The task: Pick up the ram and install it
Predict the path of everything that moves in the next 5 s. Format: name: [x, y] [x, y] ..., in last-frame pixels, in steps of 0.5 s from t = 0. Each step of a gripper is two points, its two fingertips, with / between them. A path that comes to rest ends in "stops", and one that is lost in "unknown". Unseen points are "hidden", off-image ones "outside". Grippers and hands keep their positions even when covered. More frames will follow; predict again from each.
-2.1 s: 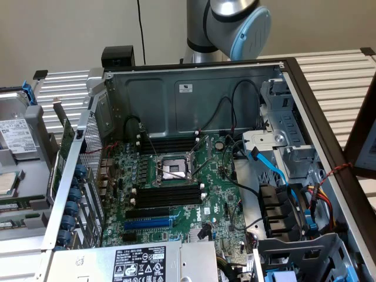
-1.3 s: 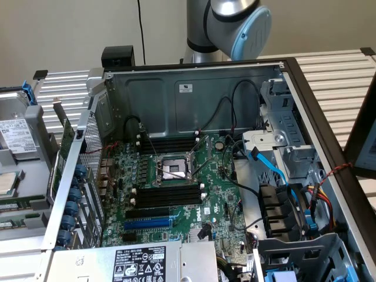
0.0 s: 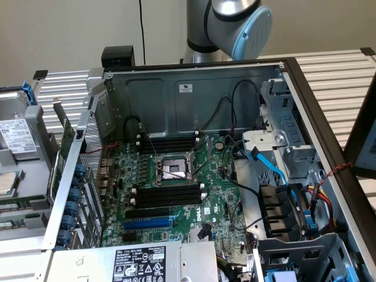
black robot gripper: outside outside outside [0, 190]/[2, 176] [0, 194]/[2, 178] [0, 198]/[3, 182] [0, 203]/[5, 186] [1, 207]/[6, 191] [3, 212]/[8, 196] [5, 216]/[11, 201] [7, 221]/[13, 207]

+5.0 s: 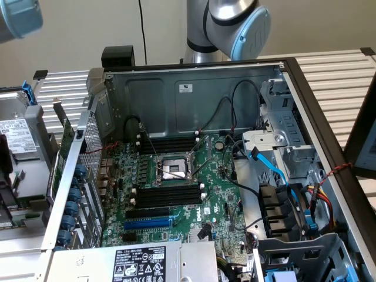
green RAM stick: [8, 224] [8, 224] [8, 224] [8, 224] [8, 224] [7, 223] [5, 215] [3, 206] [2, 197] [1, 185] [1, 177]
black robot gripper: [7, 221]/[13, 207] [9, 225]/[14, 211] [10, 227]/[15, 214] [12, 228]/[16, 217] [14, 227]/[16, 221] [13, 225]/[15, 221] [9, 217]/[11, 214] [5, 209]/[6, 205] [0, 199]/[2, 196] outside outside

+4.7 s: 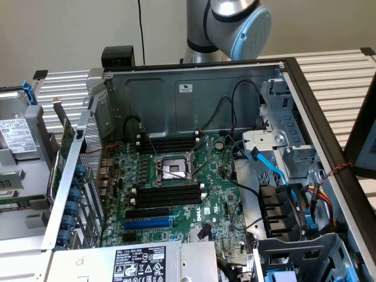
green RAM stick: [1, 182] [1, 175] [1, 166] [1, 155] [1, 145] [2, 131] [3, 125] [5, 121] [19, 120] [34, 119] [52, 118]
black robot gripper: outside outside outside outside outside outside outside [15, 124]/[18, 120] [30, 123]/[34, 119] [46, 121]/[50, 118] [63, 120]/[66, 116]

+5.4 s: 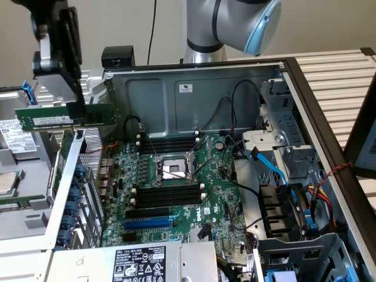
green RAM stick: [66, 118] [83, 118] [98, 117] [112, 113] [126, 109] [137, 103] [143, 98] [150, 96] [157, 96] [159, 100] [162, 105]
black robot gripper: [77, 119]/[80, 116] [94, 119]/[96, 116] [109, 118]/[111, 115] [123, 114]/[125, 111] [137, 110]/[138, 107] [148, 105]/[149, 102] [154, 99]/[155, 96] [161, 96]/[162, 93] [168, 96]/[168, 93] [170, 101]/[171, 98] [172, 106]/[173, 103]

